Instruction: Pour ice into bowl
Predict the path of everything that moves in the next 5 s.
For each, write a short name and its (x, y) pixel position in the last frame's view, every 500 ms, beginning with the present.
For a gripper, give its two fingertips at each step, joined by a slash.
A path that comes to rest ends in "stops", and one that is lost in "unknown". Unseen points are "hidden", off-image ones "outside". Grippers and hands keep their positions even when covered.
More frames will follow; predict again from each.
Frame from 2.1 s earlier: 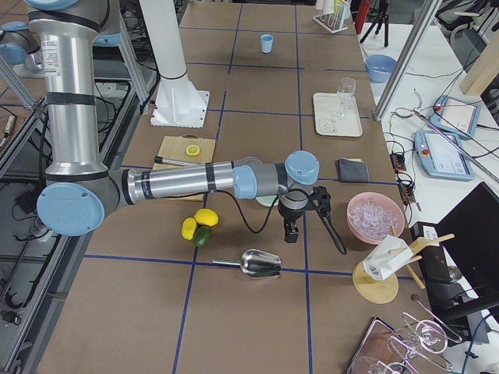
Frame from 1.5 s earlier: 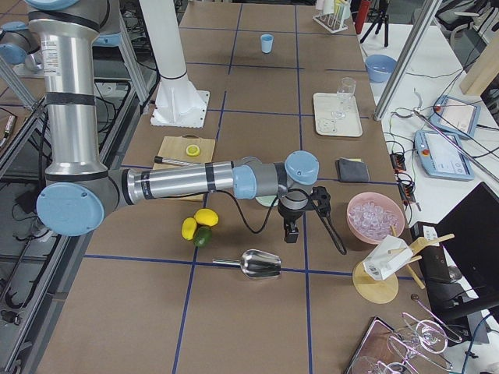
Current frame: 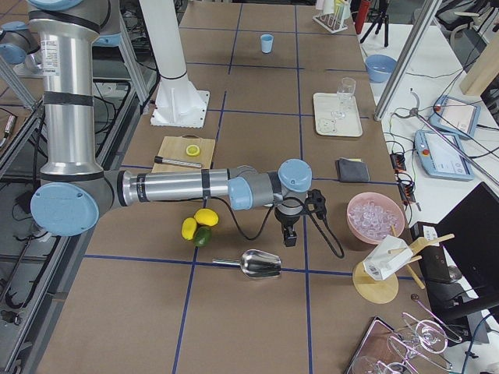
pale green bowl: (270, 194) (270, 194) (271, 194) (272, 192) (273, 183) (275, 173) (276, 160) (274, 124) (270, 98) (265, 89) (263, 92)
robot's right gripper: (281, 217)/(287, 242) (280, 212)/(285, 236) (279, 194)/(280, 216) (274, 190)/(274, 209) (270, 195)/(270, 210) (267, 201)/(267, 202) (273, 172)/(273, 173) (273, 135)/(273, 136) (263, 102)/(263, 103) (257, 97)/(257, 97) (256, 100)/(255, 101)

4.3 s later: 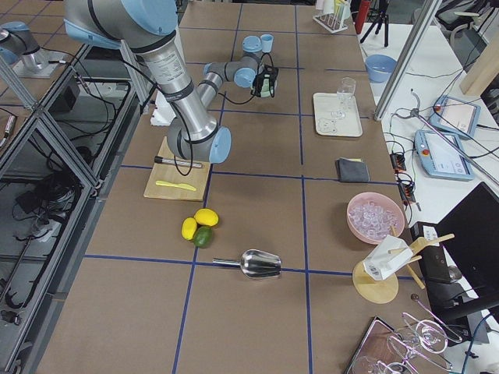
robot's left gripper: outside outside outside outside outside (282, 10)/(278, 15) (273, 16)/(270, 22) (269, 22)/(267, 28) (266, 24)/(263, 31) (260, 30)/(257, 38) (258, 36)/(256, 43)
robot's right gripper: (259, 95)/(259, 96) (256, 99)/(255, 100) (256, 100)/(255, 102) (259, 93)/(255, 101) (273, 92)/(266, 107) (281, 112)/(275, 128) (281, 116)/(275, 133) stops

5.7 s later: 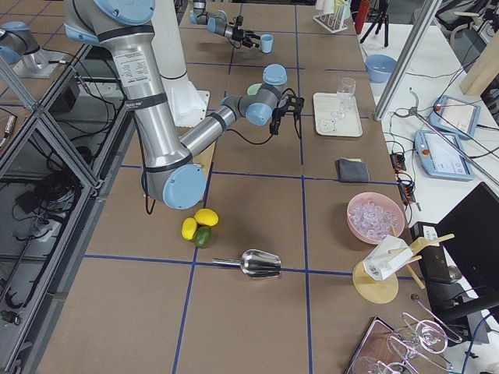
light blue cup: (267, 44) (267, 44) (267, 44) (267, 43) (267, 43) (268, 43) (269, 42) (270, 44) (271, 48) (273, 51) (271, 56)
robot's left gripper: (260, 38)/(258, 46) (260, 39)/(259, 47) (262, 39)/(261, 46) (264, 39)/(263, 47) (267, 41)/(267, 49) (269, 40)/(270, 48) (270, 41)/(271, 47) (274, 42)/(273, 48) (279, 49)/(276, 56) (279, 52)/(274, 59) (279, 55)/(272, 63)

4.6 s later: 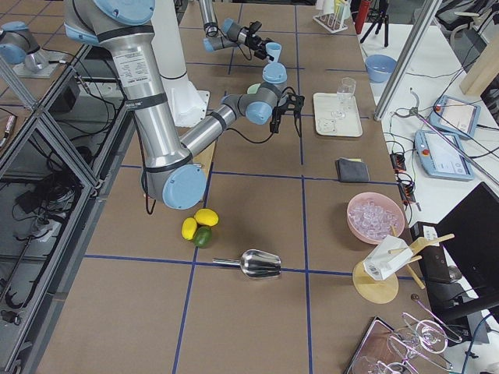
light blue cup: (273, 52) (271, 57) (267, 62) (260, 70) (259, 72) stops
robot's left gripper: (279, 53)/(273, 60) (279, 56)/(272, 65) (276, 62)/(269, 73) (270, 70)/(263, 80) (269, 72)/(262, 81) (269, 75)/(262, 82) (268, 74)/(262, 79) stops

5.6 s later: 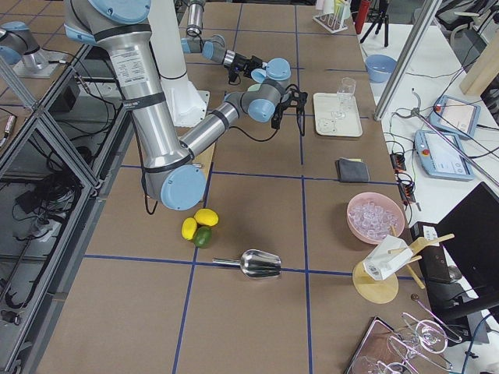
light blue cup: (258, 74) (259, 68) (259, 59) (260, 49) (261, 41) (263, 38) (266, 39) (269, 39) stops
robot's left gripper: (267, 70)/(263, 76) (267, 64)/(263, 74) (267, 53)/(263, 65) (265, 48)/(263, 58) (264, 40)/(263, 47) (265, 37)/(264, 44) (268, 36)/(268, 43) (272, 38)/(272, 44) stops
robot's right gripper: (283, 110)/(277, 127) (282, 106)/(277, 124) (284, 109)/(278, 126) (288, 121)/(282, 140) (289, 122)/(283, 140) (289, 122)/(283, 140) (289, 120)/(283, 139) (288, 119)/(283, 137) stops

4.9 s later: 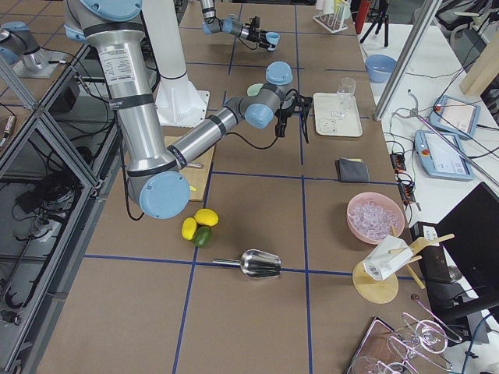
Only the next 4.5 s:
robot's left gripper: (274, 40)/(274, 46) (273, 39)/(272, 48) (273, 37)/(270, 46) (271, 36)/(268, 45) (267, 37)/(263, 46) (259, 36)/(253, 44) (250, 34)/(243, 40) (259, 24)/(251, 31) (280, 14)/(273, 22) (288, 4)/(284, 13)
robot's right gripper: (288, 117)/(282, 135) (287, 115)/(281, 133) (287, 113)/(280, 132) (286, 111)/(280, 130) (285, 109)/(278, 127) (284, 109)/(277, 127) (279, 102)/(272, 120) (268, 94)/(261, 111) (253, 90)/(247, 105) (254, 92)/(249, 105)

